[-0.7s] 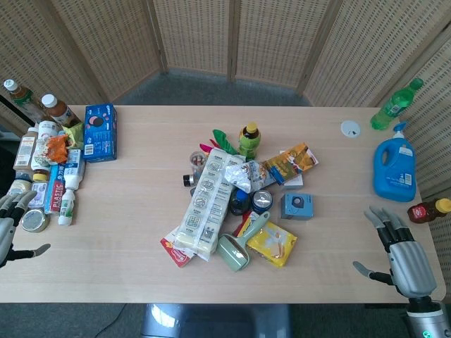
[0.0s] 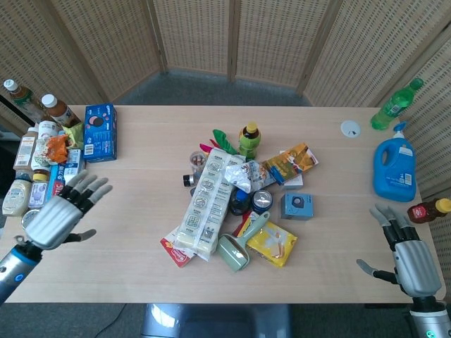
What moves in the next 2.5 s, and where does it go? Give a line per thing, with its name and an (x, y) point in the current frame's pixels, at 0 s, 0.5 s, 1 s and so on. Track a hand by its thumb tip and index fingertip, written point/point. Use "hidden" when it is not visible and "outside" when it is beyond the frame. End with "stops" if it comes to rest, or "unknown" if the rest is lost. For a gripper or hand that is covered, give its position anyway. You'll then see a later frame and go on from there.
long white printed package: (209, 204) (209, 204) (209, 204) (208, 204) (207, 200) (207, 194)
left robot hand: (95, 232)/(111, 187) (163, 226)/(185, 210) (198, 242)/(216, 233) (209, 255)/(222, 248) (210, 259)/(214, 253) (209, 258)/(214, 251)
right robot hand: (357, 261)/(371, 209) (362, 260)/(377, 208) (367, 258)/(385, 206) (372, 257)/(393, 205) stops

